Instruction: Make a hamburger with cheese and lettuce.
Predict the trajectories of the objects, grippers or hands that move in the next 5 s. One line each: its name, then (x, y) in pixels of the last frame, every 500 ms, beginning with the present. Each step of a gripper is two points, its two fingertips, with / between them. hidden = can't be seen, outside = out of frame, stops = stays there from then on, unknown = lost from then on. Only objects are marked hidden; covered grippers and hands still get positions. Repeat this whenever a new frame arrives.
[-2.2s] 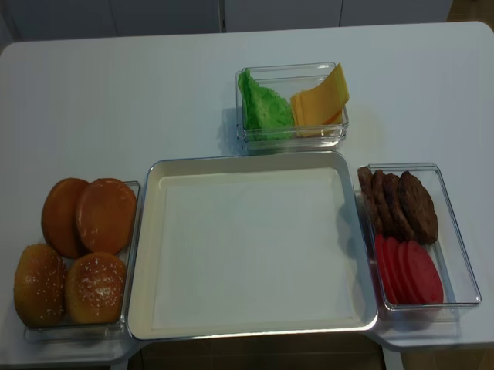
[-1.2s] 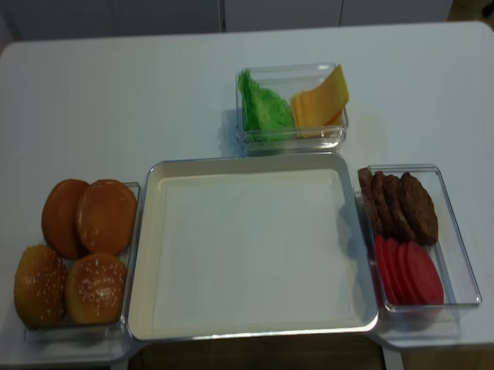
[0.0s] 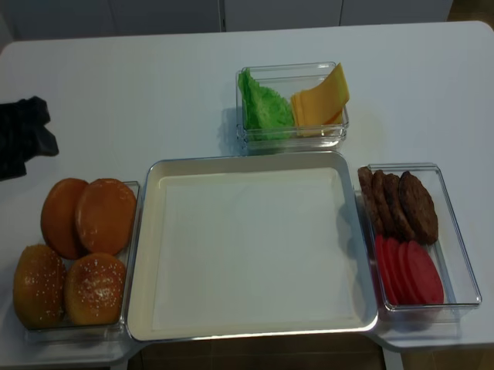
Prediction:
bottom bun: (68, 218) (68, 218) (68, 218) (68, 218) (68, 218) (68, 218) (68, 218) (67, 217) (64, 214) (57, 202) (50, 181)
black robot gripper: (57, 152)/(29, 163) (56, 164)/(29, 166) (56, 181)/(33, 179) (62, 191)/(40, 188) (69, 197)/(49, 194) (75, 204)/(53, 198) (68, 199)/(51, 195) (62, 199)/(52, 196) (59, 196)/(49, 193) (52, 185)/(42, 182) (43, 164)/(33, 161)

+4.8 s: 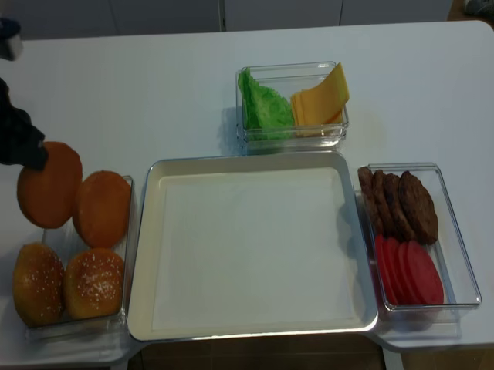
bottom bun: (49, 185) (53, 173) (90, 183) (140, 196) hidden hidden (231, 242) stops
black robot gripper: (42, 168)/(32, 165) (47, 158)/(37, 155) (98, 170)/(86, 168) (152, 193)/(143, 191) (205, 214)/(197, 214) (231, 234)/(225, 236) (243, 244)/(236, 248) (247, 247)/(240, 251) (247, 248)/(241, 252) stops

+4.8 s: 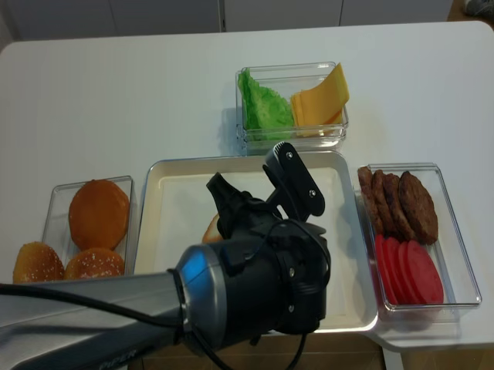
black robot gripper: (249, 248)/(242, 253) (252, 249)/(245, 255) (256, 248)/(248, 258) (256, 245)/(242, 262) (248, 235)/(223, 252) (174, 190)/(148, 189) (78, 191)/(52, 190) (24, 265)/(7, 280) outside outside outside

